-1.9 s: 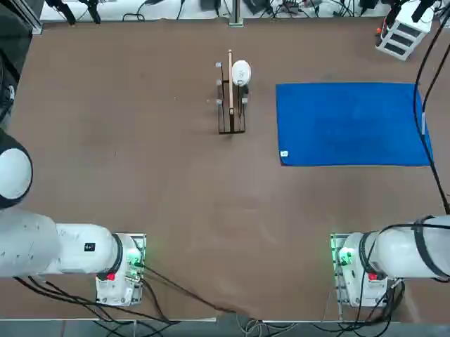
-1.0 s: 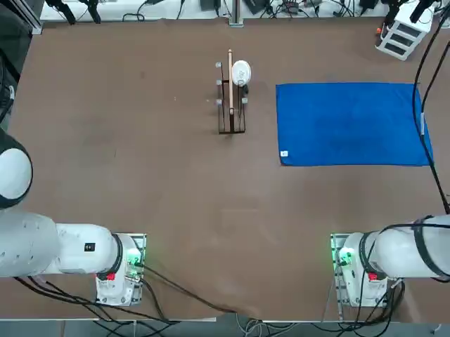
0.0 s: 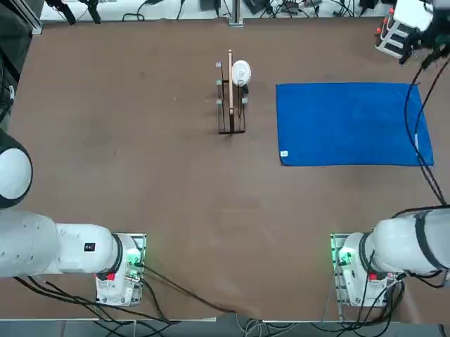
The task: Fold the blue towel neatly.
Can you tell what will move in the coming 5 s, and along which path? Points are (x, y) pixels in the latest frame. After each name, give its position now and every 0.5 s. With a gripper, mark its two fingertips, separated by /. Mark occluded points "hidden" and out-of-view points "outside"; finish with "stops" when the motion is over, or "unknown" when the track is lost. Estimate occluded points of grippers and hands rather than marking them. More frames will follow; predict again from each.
right gripper: (401, 64)/(423, 68) (413, 98)/(432, 107) (420, 125)/(436, 137) (422, 143)/(437, 154) (423, 154)/(437, 166) (422, 157)/(437, 168) (422, 153)/(436, 165) (421, 152)/(435, 164) (420, 154)/(434, 166) (421, 155)/(434, 165) (422, 154)/(431, 161)

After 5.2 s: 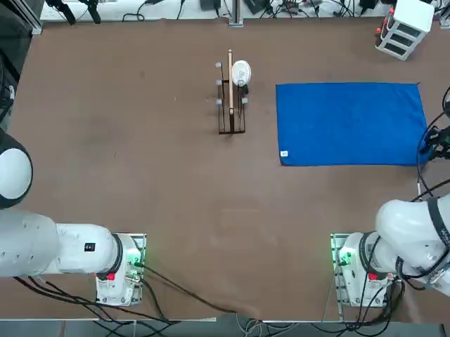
blue towel: (353, 124) (352, 124) (350, 124) (348, 123) (341, 123) (335, 123) (329, 123) (324, 123) (321, 123) stops
right gripper: (422, 153)/(430, 159) (423, 154)/(426, 157) (422, 149)/(424, 151) (418, 131)/(420, 133) (394, 120)/(397, 121) (371, 108)/(373, 110) (351, 107)/(353, 109) (333, 110)/(335, 111) (318, 119)/(320, 120) (307, 125)/(309, 126) (300, 133)/(302, 134)

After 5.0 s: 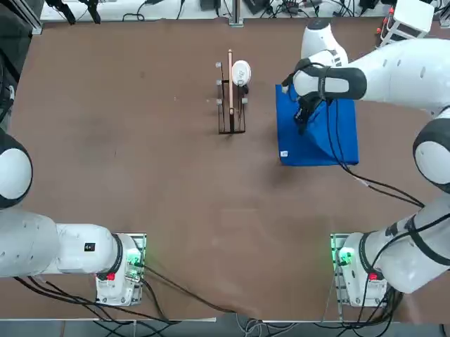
right gripper: (300, 133)/(302, 134) (297, 139)/(299, 140) (290, 144)/(292, 145) (285, 147)/(287, 148) (281, 153)/(283, 154) (276, 159)/(279, 160) (269, 164)/(272, 164) (269, 158)/(274, 157) (276, 130)/(287, 130) (283, 102)/(299, 102) (287, 94)/(303, 98)

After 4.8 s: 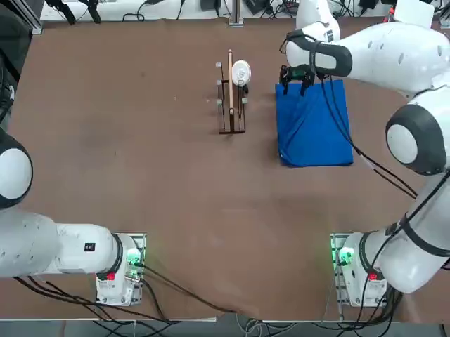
right gripper: (285, 95)/(302, 95) (290, 93)/(304, 100) (295, 86)/(308, 94) (297, 87)/(308, 95) (297, 90)/(307, 97) (297, 92)/(306, 99) (298, 93)/(305, 99) (298, 94)/(304, 98) (300, 95)/(302, 97) (300, 92)/(302, 94) (295, 87)/(298, 88)

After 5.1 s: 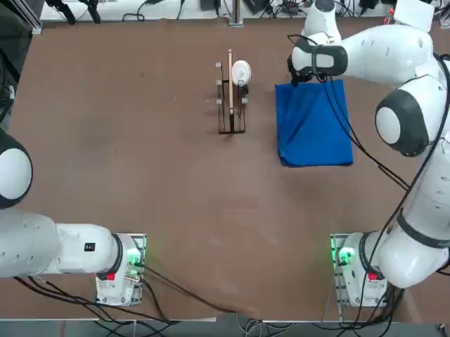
right gripper: (294, 85)/(296, 86) (285, 79)/(288, 81) (279, 80)/(281, 81) (275, 78)/(278, 80) (274, 77)/(276, 79) (271, 79)/(275, 81) (266, 68)/(279, 77) (269, 58)/(286, 65) (300, 41)/(320, 42) (330, 24)/(353, 20) (355, 20)/(379, 18)

